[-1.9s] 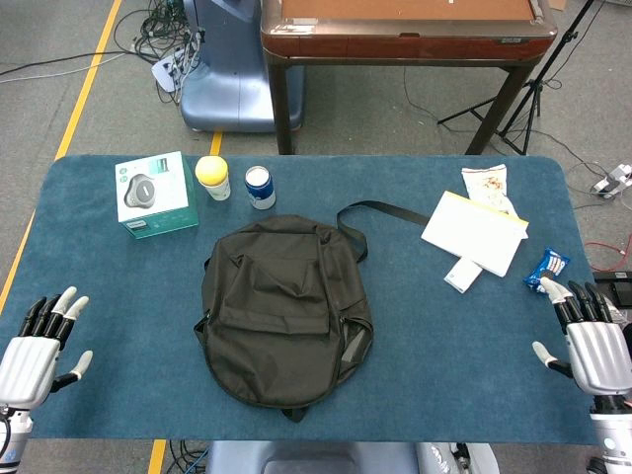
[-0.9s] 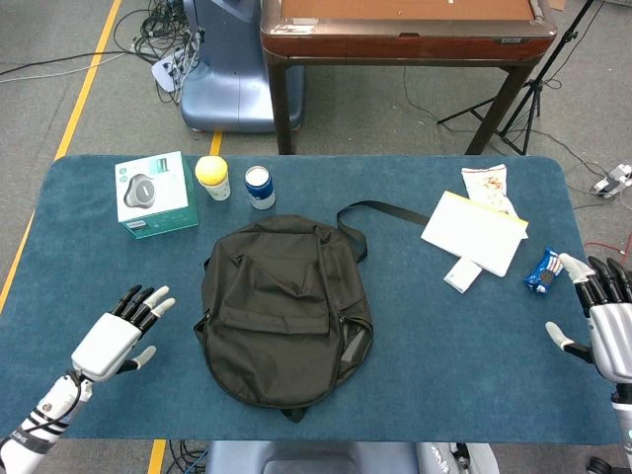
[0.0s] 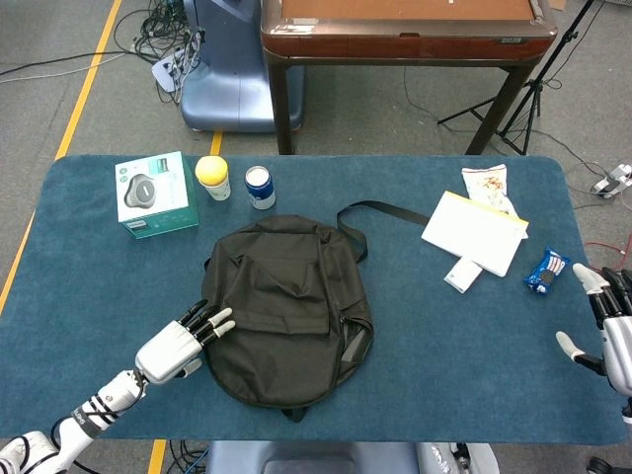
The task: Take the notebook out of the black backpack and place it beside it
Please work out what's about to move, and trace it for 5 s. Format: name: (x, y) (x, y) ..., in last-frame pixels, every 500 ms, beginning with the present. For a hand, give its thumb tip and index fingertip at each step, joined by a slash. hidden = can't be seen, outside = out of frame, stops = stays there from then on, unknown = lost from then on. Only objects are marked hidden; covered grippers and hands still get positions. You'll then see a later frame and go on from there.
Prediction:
left robot hand: (200, 361)/(234, 323) (210, 363)/(243, 325) (226, 357)/(259, 319) (247, 339)/(266, 306) (257, 314)/(271, 291) (267, 285)/(282, 265) (268, 283)/(280, 246) (264, 283)/(276, 242) (260, 283)/(272, 242) stops
right robot hand: (558, 333)/(575, 265) (562, 337)/(581, 269) (568, 340)/(589, 273) (570, 340)/(592, 273) (547, 344)/(558, 278) (483, 371)/(468, 309) (426, 404)/(388, 349) (381, 402)/(336, 358) (351, 388)/(308, 349) (336, 379)/(298, 342) (327, 374)/(291, 338)

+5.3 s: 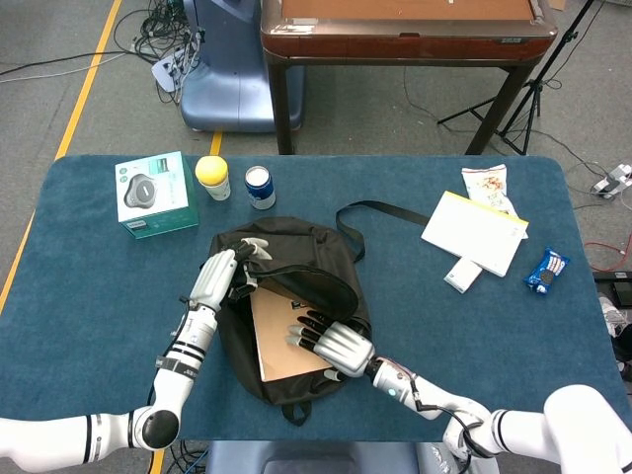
brown spiral notebook: (290, 333) (289, 331) (282, 319) (281, 310) (284, 310) (297, 322) (346, 343) (421, 345) (459, 328) (459, 332) (438, 323)
left robot hand: (257, 283)/(268, 244) (256, 284)/(266, 244) (256, 284)/(267, 243) (250, 276)/(259, 236) (246, 267)/(251, 229) (246, 264)/(249, 226) (249, 268)/(253, 229) (257, 279)/(262, 232) (255, 292)/(255, 233) (226, 295)/(221, 231) (199, 293)/(191, 228)
right robot hand: (325, 373)/(286, 339) (320, 371)/(280, 338) (309, 359)/(278, 338) (303, 346)/(286, 330) (301, 341)/(289, 328) (310, 343)/(298, 331) (352, 343)/(337, 328) (428, 333)/(409, 312) (477, 319)/(460, 299) (471, 315)/(455, 295) (441, 301)/(426, 278)

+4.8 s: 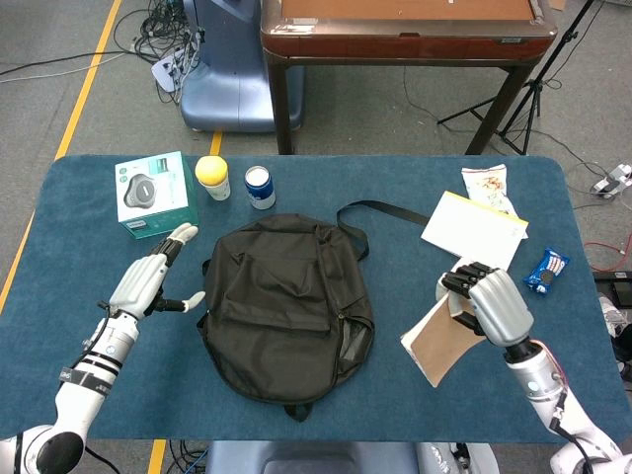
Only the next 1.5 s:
brown spiral notebook: (448, 334) (422, 307) (388, 297) (388, 297)
left robot hand: (204, 293)/(196, 229) (191, 291)/(183, 227) (162, 280)/(149, 218) (108, 287)/(85, 226)
right robot hand: (454, 312)/(439, 291) (421, 285)/(406, 259) (418, 257)/(408, 204) (489, 292)/(483, 269)

